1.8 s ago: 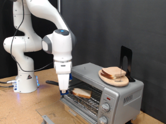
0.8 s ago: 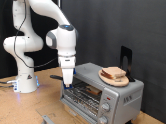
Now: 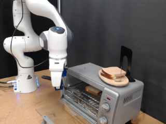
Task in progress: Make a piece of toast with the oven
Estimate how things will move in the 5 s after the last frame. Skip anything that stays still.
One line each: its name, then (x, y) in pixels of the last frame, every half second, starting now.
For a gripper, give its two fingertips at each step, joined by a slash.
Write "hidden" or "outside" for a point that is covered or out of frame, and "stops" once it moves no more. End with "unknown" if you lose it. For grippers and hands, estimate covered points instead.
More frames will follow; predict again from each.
spatula with black handle and blue grip block: (60, 85) (56, 82) (52, 79) (48, 76) (54, 71) (62, 65) (71, 59) (77, 58) (82, 59) (85, 62) (86, 63)
gripper: (58, 87)/(59, 82) (57, 87)/(58, 82) (48, 82)/(51, 78) (43, 78)/(46, 73) (42, 76)/(45, 71) (60, 66)/(60, 62) (67, 62)/(67, 58) (75, 60)/(74, 56) (80, 60)/(79, 57) (83, 64)/(82, 60) (86, 66)/(84, 61)

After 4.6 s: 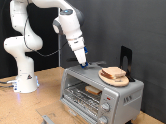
gripper: (84, 64)/(83, 61) (86, 66)/(84, 60) (86, 62)/(84, 55) (82, 59)/(81, 53) (67, 59)/(68, 52) (47, 61)/(50, 54) (38, 63)/(41, 55) (31, 63)/(37, 52) (31, 61)/(36, 48) (21, 76)/(30, 62) (12, 88)/(23, 72)

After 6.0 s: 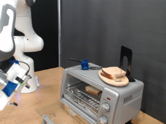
glass oven door with grey handle: (64, 117) (64, 117) (64, 117) (64, 116) (67, 109) (72, 99) (79, 95) (81, 94) stops
gripper: (17, 104)/(29, 89) (26, 113)/(37, 99) (35, 116)/(44, 102) (45, 113)/(53, 99) (49, 97)/(54, 82) (55, 87)/(59, 72) (66, 84)/(70, 69) (69, 83)/(73, 69) (55, 83)/(60, 69) (57, 82)/(60, 66) (60, 92)/(65, 75)

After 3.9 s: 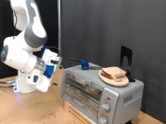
gripper: (56, 84)/(61, 69) (58, 80)/(61, 65) (59, 88)/(64, 72) (62, 90)/(65, 72) (70, 103)/(74, 85) (75, 105)/(78, 87) (84, 114)/(86, 96) outside/(93, 109) outside/(93, 115) outside/(100, 111) outside/(101, 111)

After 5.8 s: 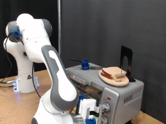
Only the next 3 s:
gripper: outside/(103, 114) outside/(103, 113) (101, 122)/(101, 118) (101, 121)/(101, 119) (101, 122)/(101, 119) (101, 123)/(101, 120) outside/(98, 114)

